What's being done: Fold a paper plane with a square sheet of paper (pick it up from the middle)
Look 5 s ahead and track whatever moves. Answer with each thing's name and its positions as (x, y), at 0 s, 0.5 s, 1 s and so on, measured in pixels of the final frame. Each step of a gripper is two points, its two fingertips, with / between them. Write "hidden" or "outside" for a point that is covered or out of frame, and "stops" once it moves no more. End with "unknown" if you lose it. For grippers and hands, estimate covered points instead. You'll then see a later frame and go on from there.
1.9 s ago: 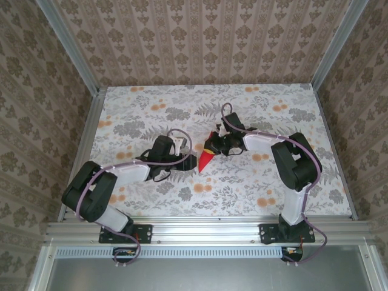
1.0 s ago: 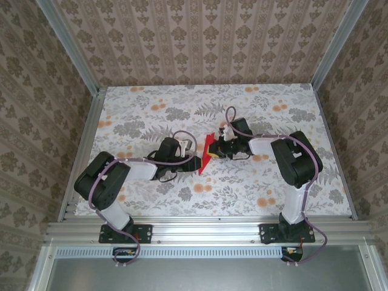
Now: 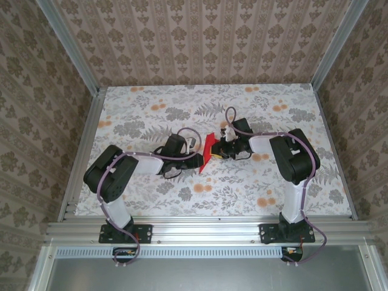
robot's left gripper: (199, 162)/(203, 161) (200, 161)/(203, 161) (200, 162)/(203, 162) (201, 161)/(204, 160) (203, 161)/(206, 160) (200, 163)/(205, 162) (200, 169)/(203, 169) (202, 168)/(203, 168) (201, 165)/(206, 166) (201, 165)/(204, 166) (200, 164)/(200, 164)

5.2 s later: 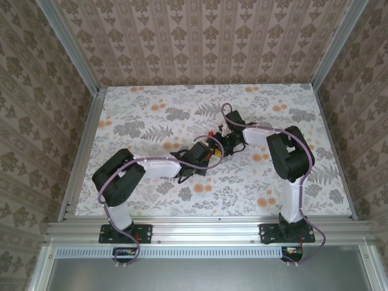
robot's left gripper: (200, 164)/(200, 164) (201, 163)/(201, 163) (202, 162)/(202, 162) (202, 162)/(202, 162) (202, 162)/(202, 162) (201, 161)/(204, 163) (193, 158)/(203, 162) (197, 163)/(204, 164) (199, 162)/(203, 162) (201, 162)/(202, 162) (202, 162)/(202, 163)

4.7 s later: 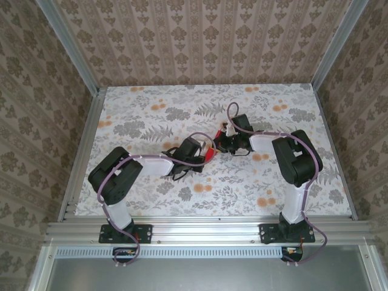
robot's left gripper: (201, 162)/(202, 162) (202, 162)/(202, 163) (202, 163)/(205, 164) (201, 154)/(206, 155) (203, 160)/(206, 160) (204, 159)/(206, 159) (207, 159)/(209, 158) (208, 159)/(210, 159) (206, 159)/(210, 159) (203, 166)/(210, 167) (205, 162)/(212, 164)
robot's right gripper: (211, 147)/(211, 147) (215, 151)/(215, 151) (216, 153)/(216, 153) (214, 153)/(214, 153) (211, 154)/(211, 154) (211, 154)/(213, 156) stops

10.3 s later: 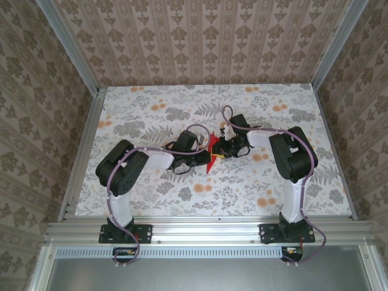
robot's left gripper: (209, 159)/(210, 159) (209, 159)/(211, 159) (209, 159)/(210, 159) (209, 159)/(210, 159) (209, 159)/(211, 159) (209, 162)/(211, 161) (210, 163)/(213, 163) (211, 164)/(215, 163) (212, 166)/(216, 165) (214, 166)/(218, 166) (217, 167)/(220, 166)

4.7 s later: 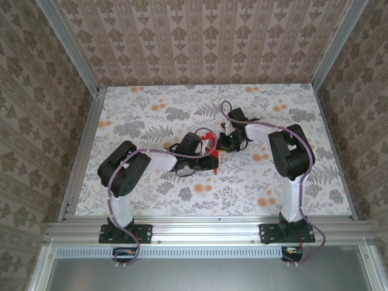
robot's left gripper: (215, 166)/(219, 165) (218, 167)/(221, 167) (211, 158)/(216, 157) (209, 152)/(212, 151) (208, 151)/(210, 150) (206, 151)/(207, 151) stops
robot's right gripper: (216, 150)/(218, 150) (216, 150)/(218, 150) (216, 150)/(218, 150) (216, 150)/(218, 150) (213, 149)/(218, 150) (211, 148)/(218, 151) (209, 146)/(214, 147) (209, 146)/(212, 147) (213, 151)/(218, 152) (212, 161)/(215, 162) (212, 165)/(212, 166)

